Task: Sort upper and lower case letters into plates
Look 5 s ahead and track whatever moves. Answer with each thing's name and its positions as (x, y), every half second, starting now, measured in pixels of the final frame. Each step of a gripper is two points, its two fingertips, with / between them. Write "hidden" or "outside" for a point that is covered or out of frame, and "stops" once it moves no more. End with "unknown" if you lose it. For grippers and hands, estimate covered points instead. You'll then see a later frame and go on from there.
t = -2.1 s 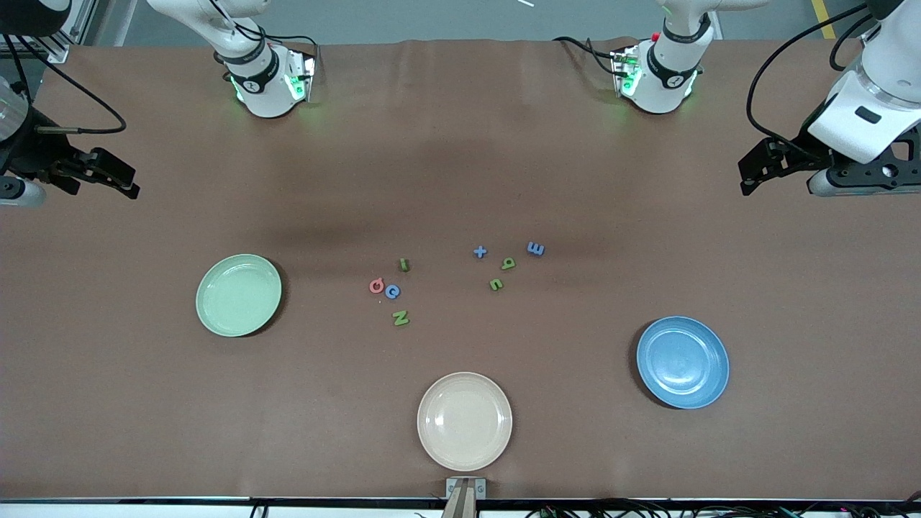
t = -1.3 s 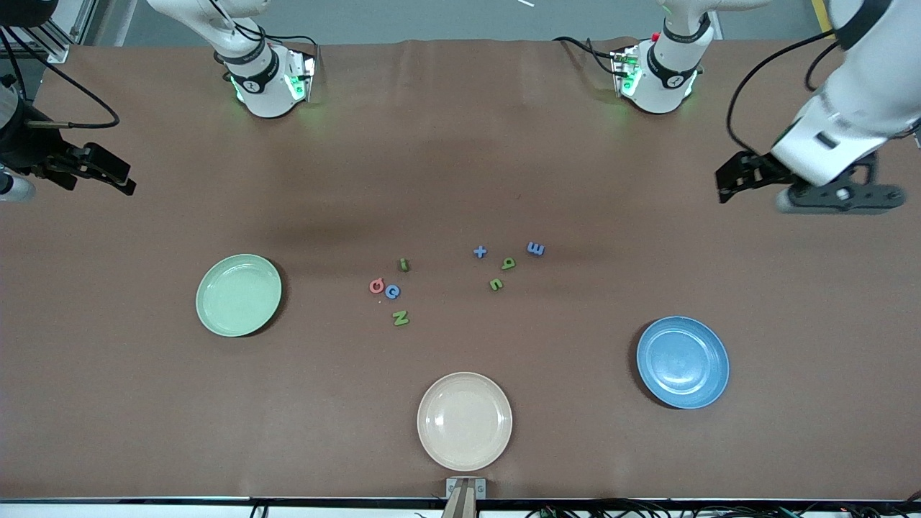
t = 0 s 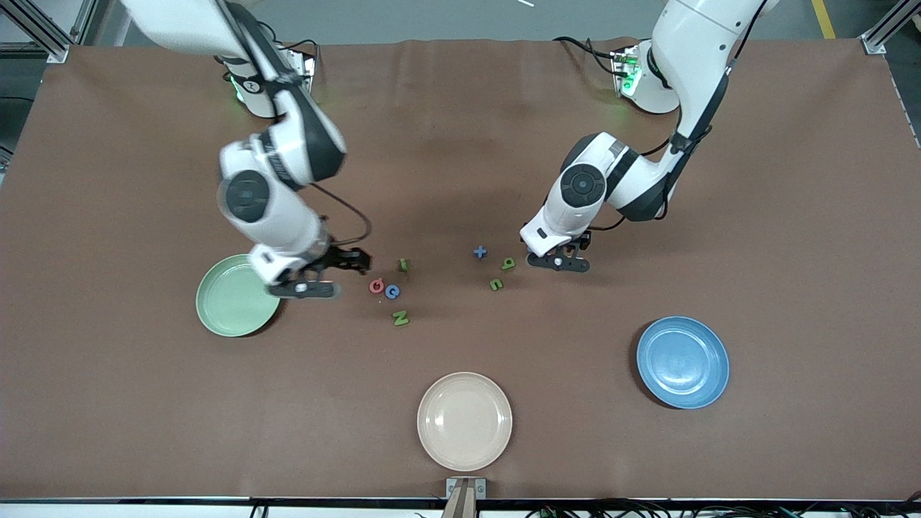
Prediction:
green letter I: (404, 265) hidden hidden hidden hidden hidden hidden hidden (235, 289) stops
robot's left gripper: (532, 244)/(566, 248) (529, 251)/(559, 255) (523, 250)/(553, 253) (527, 249)/(545, 251) (541, 264)/(557, 265) (607, 309)/(625, 308) (659, 345)/(676, 344) (653, 353)/(687, 350) (559, 317)/(597, 307) (499, 273)/(531, 260) (499, 267)/(525, 255)
robot's right gripper: (321, 270)/(361, 270) (372, 272)/(408, 270) (381, 271)/(413, 269) (393, 268)/(413, 267) (379, 277)/(383, 277) (259, 297)/(263, 297) (229, 292)/(243, 290) (291, 296)/(329, 296) (348, 290)/(385, 292) (343, 288)/(379, 290) (347, 284)/(382, 285)

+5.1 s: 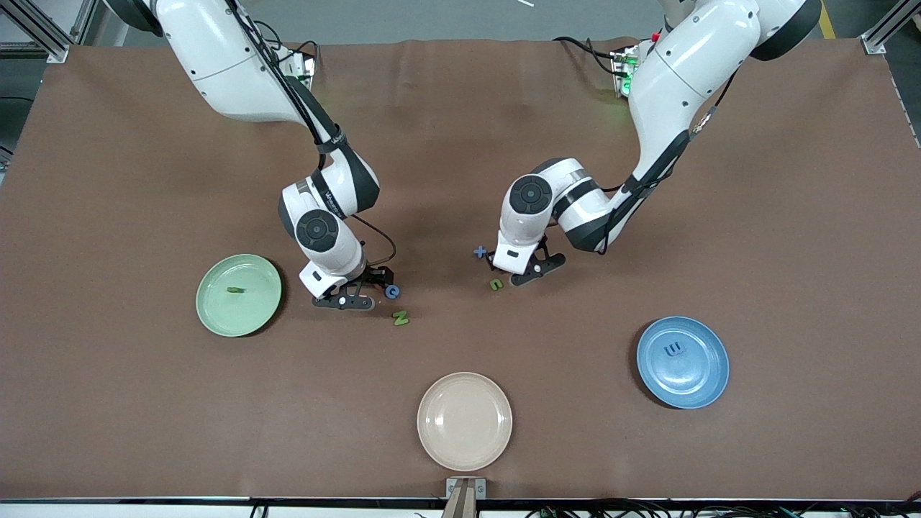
red letter Q: hidden hidden (380, 285) hidden hidden hidden hidden hidden (260, 301) stops
robot's left gripper: (500, 267)/(524, 255) (501, 267)/(521, 258) (510, 275)/(522, 269) (593, 324)/(607, 319) (673, 347)/(688, 344) (648, 349)/(686, 340) (545, 321)/(581, 306) (483, 293)/(509, 280) (485, 291)/(505, 280) (489, 288)/(500, 281) (529, 319)/(538, 313)
robot's right gripper: (347, 283)/(383, 284) (347, 280)/(383, 282) (360, 277)/(395, 280) (369, 278)/(392, 279) (371, 283)/(390, 284) (334, 294)/(348, 294) (245, 307)/(260, 305) (250, 303)/(285, 302) (352, 285)/(388, 291) (380, 286)/(409, 290) (375, 291)/(402, 294)

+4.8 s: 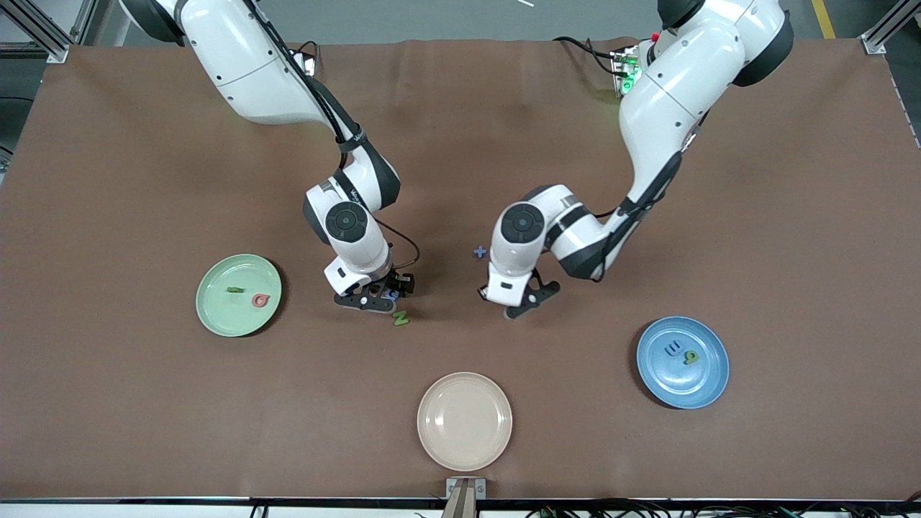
blue letter G: (391, 294) (391, 294) hidden hidden hidden hidden (245, 305) stops
green letter N: (401, 318) (401, 318) (401, 318) (401, 318) (401, 318) (401, 318) (401, 318) (401, 318) (401, 318) hidden (364, 334)
robot's left gripper: (497, 295)/(506, 290) (575, 339)/(584, 334) (667, 356)/(678, 353) (666, 364)/(687, 360) (573, 342)/(609, 328) (491, 287)/(521, 270) (469, 263)/(493, 247) (471, 258)/(491, 245) (474, 254)/(483, 248) (501, 291)/(509, 284) (594, 339)/(605, 334)
robot's right gripper: (376, 290)/(404, 293) (382, 293)/(398, 295) (347, 303)/(361, 304) (249, 305)/(264, 304) (230, 302)/(244, 301) (220, 306)/(257, 304) (313, 302)/(350, 309) (375, 306)/(411, 313) (379, 315)/(411, 318) (388, 320)/(406, 321) (361, 327)/(378, 327)

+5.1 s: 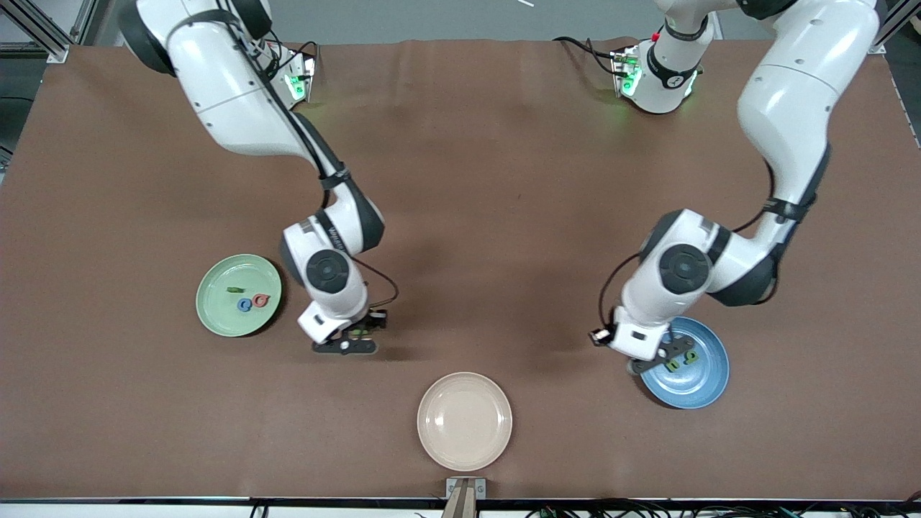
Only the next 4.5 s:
green letter N: (364, 334) hidden hidden (242, 292) stops
robot's left gripper: (605, 342)/(615, 337) (670, 351)/(681, 348) (670, 355)/(704, 349) (705, 336)/(757, 330) (717, 271)/(777, 268) (751, 208)/(816, 205) (750, 187)/(811, 184) (754, 177)/(815, 174) stops
robot's right gripper: (351, 328)/(368, 328) (245, 315)/(263, 312) (217, 293)/(233, 290) (226, 292)/(246, 287) (188, 304)/(229, 297) (101, 274)/(152, 273) (71, 261)/(125, 261) (67, 234)/(122, 234) (58, 195)/(112, 197) (56, 169)/(110, 170)

